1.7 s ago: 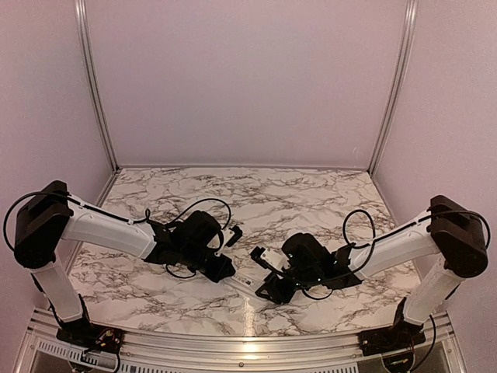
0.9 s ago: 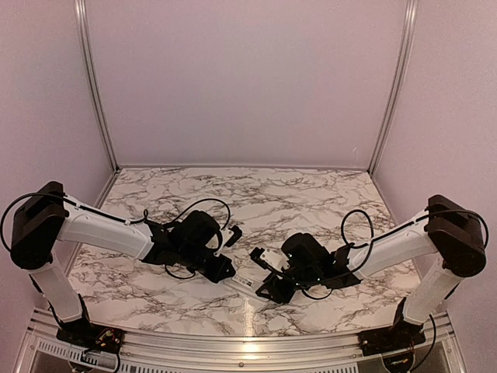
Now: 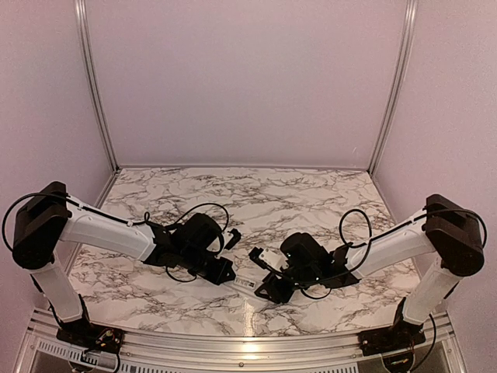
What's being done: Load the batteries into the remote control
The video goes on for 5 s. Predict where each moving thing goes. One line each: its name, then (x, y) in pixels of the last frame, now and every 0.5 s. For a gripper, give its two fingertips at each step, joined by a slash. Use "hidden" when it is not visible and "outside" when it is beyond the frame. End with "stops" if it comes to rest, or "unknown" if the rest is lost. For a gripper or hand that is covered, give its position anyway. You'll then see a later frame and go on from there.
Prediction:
white battery cover with label: (245, 283) (241, 289) (238, 292) (233, 292) hidden hidden hidden hidden (242, 262) (242, 265) (242, 269)
robot's left gripper: (234, 278)/(234, 278) (227, 271)/(230, 272) (208, 260)/(218, 264) (203, 252)/(213, 256) (199, 250)/(209, 254) (187, 239)/(198, 241) (177, 234)/(188, 235) (176, 234)/(187, 234) (177, 233)/(188, 234) stops
robot's right gripper: (256, 293)/(264, 283) (255, 292)/(264, 281) (244, 285)/(251, 276) (233, 307)/(243, 301) (227, 301)/(240, 294) (222, 304)/(230, 294) (216, 302)/(222, 292) (220, 299)/(223, 293) (237, 257)/(242, 251) (242, 262)/(246, 256) (236, 268)/(240, 263)

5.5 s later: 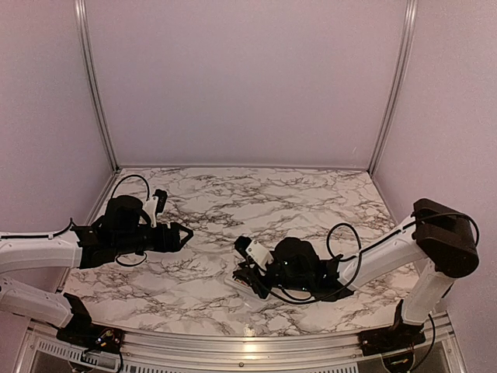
robot's left gripper: (173, 232)/(192, 233) (173, 232)/(192, 233) (173, 232)/(192, 233) (173, 232)/(192, 233) (173, 232)/(192, 233) (173, 232)/(192, 233) (172, 232)/(192, 232) (171, 230)/(194, 233) (173, 230)/(198, 233) (191, 249)/(215, 256) (204, 250)/(227, 259)
robot's right gripper: (235, 273)/(239, 267) (236, 275)/(240, 270) (236, 276)/(240, 270) (238, 275)/(242, 269) (237, 276)/(240, 270) (236, 277)/(241, 270) (239, 283)/(244, 274) (232, 268)/(246, 249) (230, 258)/(252, 237) (239, 282)/(260, 262) (241, 281)/(262, 263)

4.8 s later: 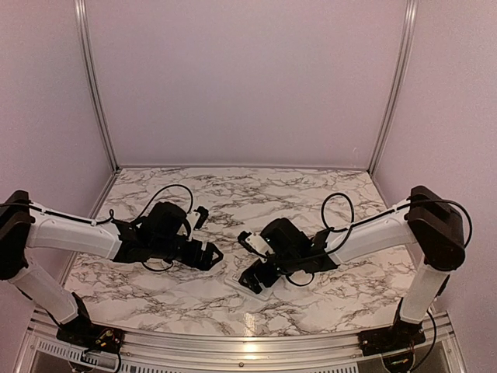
robot's left gripper: (198, 249)/(223, 257) (205, 250)/(228, 259) (206, 252)/(227, 260) (222, 260)/(235, 266) (225, 268)/(235, 273) (228, 270)/(234, 274) (228, 270)/(233, 273) (213, 242)/(235, 256) (242, 251)/(247, 275) (253, 278)/(250, 299) (254, 282)/(249, 300)
robot's right gripper: (241, 281)/(262, 262) (241, 279)/(262, 260) (241, 278)/(262, 261) (240, 278)/(260, 260) (240, 279)/(260, 261) (241, 279)/(260, 261) (241, 279)/(260, 261) (241, 263)/(260, 242) (268, 235)/(286, 217) (287, 231)/(305, 215) (290, 231)/(308, 215)

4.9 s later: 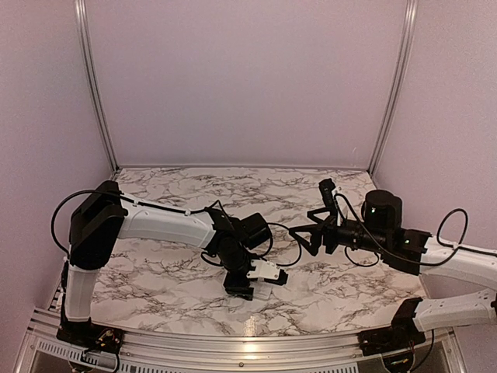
white remote control: (249, 284) (249, 284) (253, 250) (256, 229) (257, 227) (258, 225) (259, 232) (267, 261) (267, 269) (266, 276) (266, 277)
robot's left gripper: (254, 282)/(249, 300) (252, 282)/(248, 297) (259, 222)/(258, 241) (263, 221)/(260, 241) (264, 217)/(261, 236) (261, 208)/(259, 240) (203, 166)/(224, 185) (176, 187)/(203, 194) (172, 201)/(199, 208) (170, 200)/(197, 206) (164, 168)/(192, 167)
robot's right gripper: (290, 230)/(308, 214) (291, 232)/(309, 216) (292, 227)/(302, 204) (270, 238)/(268, 205) (262, 231)/(261, 210) (262, 227)/(262, 208) (253, 208)/(260, 198) (254, 254)/(264, 246) (253, 277)/(261, 269) (243, 278)/(259, 263) (253, 219)/(272, 209)

